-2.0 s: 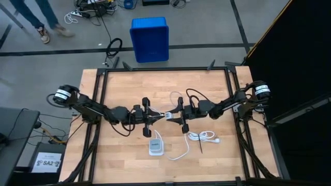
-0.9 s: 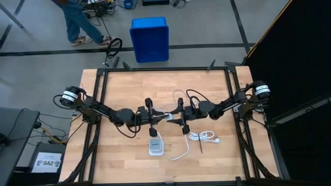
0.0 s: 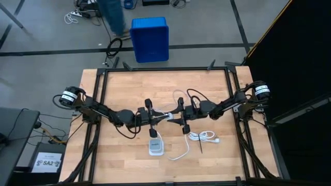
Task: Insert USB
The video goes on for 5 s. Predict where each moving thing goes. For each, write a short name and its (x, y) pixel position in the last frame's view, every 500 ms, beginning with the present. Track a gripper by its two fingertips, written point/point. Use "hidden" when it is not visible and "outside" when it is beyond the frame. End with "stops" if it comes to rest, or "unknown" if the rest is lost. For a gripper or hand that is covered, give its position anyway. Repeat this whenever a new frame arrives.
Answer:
robot's left gripper: (168, 114)/(168, 114) (168, 115)/(168, 115) (168, 113)/(168, 118) (166, 112)/(168, 119) (166, 116)/(167, 124) (163, 111)/(165, 123) (161, 107)/(164, 117) (163, 109)/(164, 113) (166, 112)/(166, 112) (167, 113)/(167, 113) (168, 116)/(168, 116)

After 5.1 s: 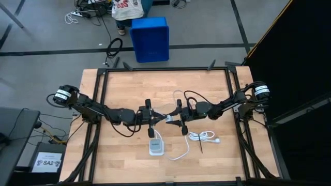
white USB charger cube: (169, 118) (168, 116) (167, 112) (167, 114) (168, 120) (168, 122) stops
white and grey power strip tower: (156, 147) (156, 147) (156, 147) (156, 147) (156, 147) (156, 147) (156, 147) (161, 140) (165, 132) stops
pink USB cable: (176, 103) (176, 103) (176, 102) (176, 103) (175, 105) (174, 108) (172, 111) stops
robot's left gripper: (168, 117)/(168, 117) (167, 116)/(167, 116) (164, 110)/(166, 118) (159, 115)/(160, 125) (154, 129)/(153, 141) (147, 155)/(143, 165) (151, 158)/(149, 164) (158, 145)/(157, 151) (160, 135)/(160, 141) (156, 121)/(158, 126) (157, 135)/(157, 141)
robot's right gripper: (165, 120)/(164, 116) (165, 119)/(164, 115) (164, 114)/(164, 110) (165, 114)/(164, 110) (167, 129)/(165, 125) (166, 130)/(164, 125) (166, 129)/(164, 125) stops

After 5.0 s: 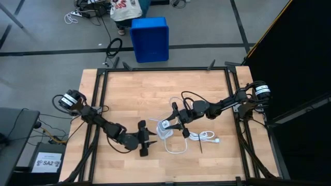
white USB charger cube: (166, 124) (166, 123) (169, 126) (170, 126) (170, 126) (170, 125) (170, 119) (175, 118) (178, 128) (180, 139) (179, 144)
white and grey power strip tower: (165, 130) (165, 130) (165, 130) (165, 129) (165, 128) (165, 129) (165, 129) (166, 127) (164, 121) (163, 118) (163, 118)
pink USB cable: (172, 110) (172, 110) (173, 110) (174, 110) (174, 111) (174, 110) (175, 105) (182, 97) (188, 101) (193, 108) (191, 115)
robot's left gripper: (157, 135)/(157, 141) (160, 136)/(160, 142) (166, 140)/(165, 145) (166, 138)/(164, 141) (166, 135)/(164, 138) (167, 136)/(165, 139) (158, 137)/(158, 141) (165, 134)/(164, 139) (161, 126)/(162, 130) (158, 120)/(159, 125) (149, 117)/(151, 122)
robot's right gripper: (165, 127)/(163, 123) (165, 127)/(163, 123) (168, 128)/(166, 124) (168, 130)/(167, 125) (168, 129)/(167, 125) (168, 130)/(167, 125) (168, 119)/(168, 114) (173, 122)/(173, 118) (176, 131)/(176, 127) (178, 143)/(177, 139) (178, 148)/(176, 144)

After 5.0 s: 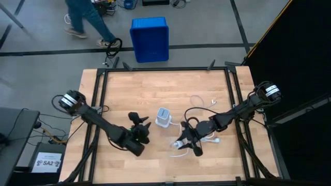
white USB charger cube: (179, 144) (173, 125) (169, 102) (162, 104) (156, 111) (157, 118) (158, 119) (158, 120) stops
pink USB cable: (191, 115) (185, 114) (179, 107) (172, 106) (173, 109) stops
robot's left gripper: (149, 117)/(151, 122) (153, 126)/(154, 132) (157, 126)/(158, 132) (156, 114)/(158, 120) (152, 111)/(154, 116) (153, 111)/(154, 120) (157, 112)/(157, 123) (160, 116)/(159, 125) (160, 119)/(159, 125) (163, 120)/(162, 126) (162, 118)/(162, 123)
robot's right gripper: (178, 148)/(176, 144) (170, 129)/(170, 124) (167, 104)/(167, 99) (161, 108)/(160, 104) (155, 116)/(153, 112) (157, 122)/(155, 118) (157, 122)/(155, 119) (158, 123)/(156, 120) (159, 124)/(157, 121) (160, 126)/(157, 123) (161, 127)/(156, 120)

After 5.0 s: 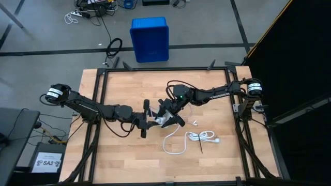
white USB charger cube: (160, 121) (157, 128) (152, 128) (147, 123) (136, 113) (125, 103) (143, 120) (153, 128) (156, 126) (157, 124) (157, 123)
pink USB cable: (174, 111) (172, 112) (169, 113) (163, 113) (153, 110) (144, 107) (154, 110) (160, 111) stops
robot's left gripper: (162, 118)/(162, 123) (159, 126)/(158, 131) (154, 126)/(153, 130) (146, 123)/(147, 126) (131, 121)/(133, 124) (122, 103)/(126, 107) (145, 120)/(145, 124) (155, 129)/(155, 132) (157, 125)/(157, 128) (157, 123)/(157, 126) (157, 122)/(157, 125)
robot's right gripper: (161, 127)/(156, 120) (163, 126)/(155, 118) (158, 116)/(155, 110) (157, 112)/(157, 111) (157, 110)/(157, 110) (156, 111)/(156, 111) (156, 107)/(156, 107) (158, 107)/(158, 107) (160, 105)/(160, 105) (164, 106)/(164, 106) (166, 111)/(166, 111)

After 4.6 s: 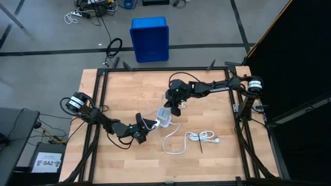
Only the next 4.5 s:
robot's right gripper: (165, 107)/(165, 107) (166, 112)/(166, 112) (166, 113)/(166, 113) (163, 113)/(163, 113) (163, 112)/(163, 112) (165, 114)/(165, 114) (166, 118)/(166, 118) (168, 120)/(168, 120) stops

